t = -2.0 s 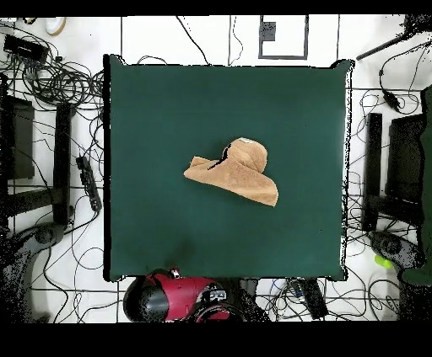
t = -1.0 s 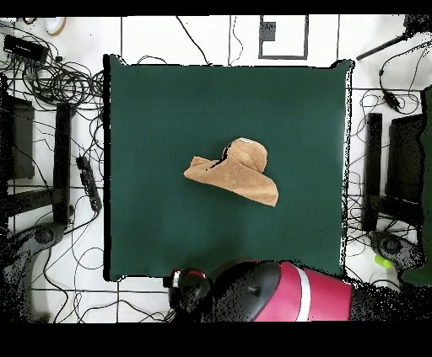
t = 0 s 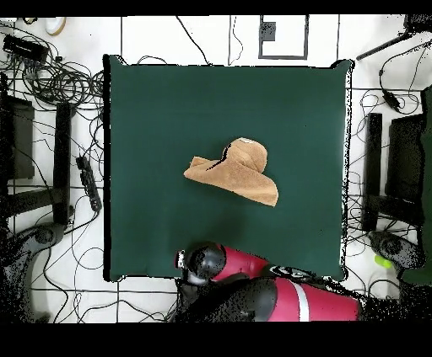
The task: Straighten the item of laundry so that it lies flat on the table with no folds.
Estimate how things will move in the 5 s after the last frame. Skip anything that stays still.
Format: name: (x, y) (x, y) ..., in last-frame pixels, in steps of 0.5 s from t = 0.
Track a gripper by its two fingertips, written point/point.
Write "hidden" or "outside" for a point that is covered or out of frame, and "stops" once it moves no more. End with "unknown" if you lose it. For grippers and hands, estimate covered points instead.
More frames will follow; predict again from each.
gripper: (183, 261)/(195, 262) (188, 240)/(200, 243) (188, 230)/(200, 233) (193, 219)/(205, 222) (207, 197)/(219, 201) (216, 177)/(228, 181) (218, 174)/(229, 178) (219, 174)/(230, 178) (225, 165)/(237, 169) (239, 147)/(253, 152) (249, 129)/(262, 134)

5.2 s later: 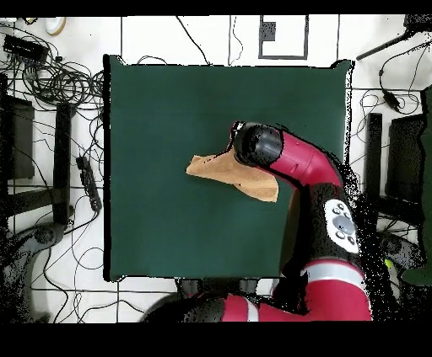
gripper: (246, 130)/(259, 135) (227, 144)/(239, 149) (240, 146)/(250, 151) (239, 147)/(250, 151) (239, 147)/(250, 151) (239, 147)/(250, 150) (240, 146)/(251, 150) (240, 145)/(251, 149) (240, 145)/(251, 149) (248, 148)/(250, 148) (248, 148)/(250, 148)

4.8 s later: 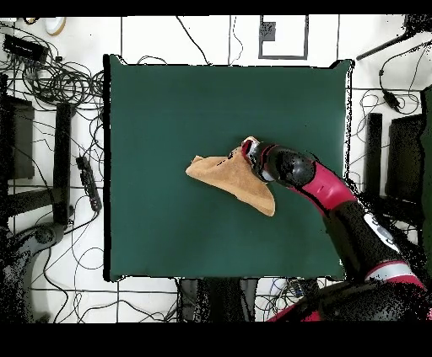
gripper: (248, 148)/(250, 148) (248, 148)/(249, 148) (242, 145)/(249, 148) (240, 144)/(250, 148) (240, 143)/(250, 148) (240, 143)/(250, 148) (243, 146)/(252, 149) (248, 147)/(249, 148) stops

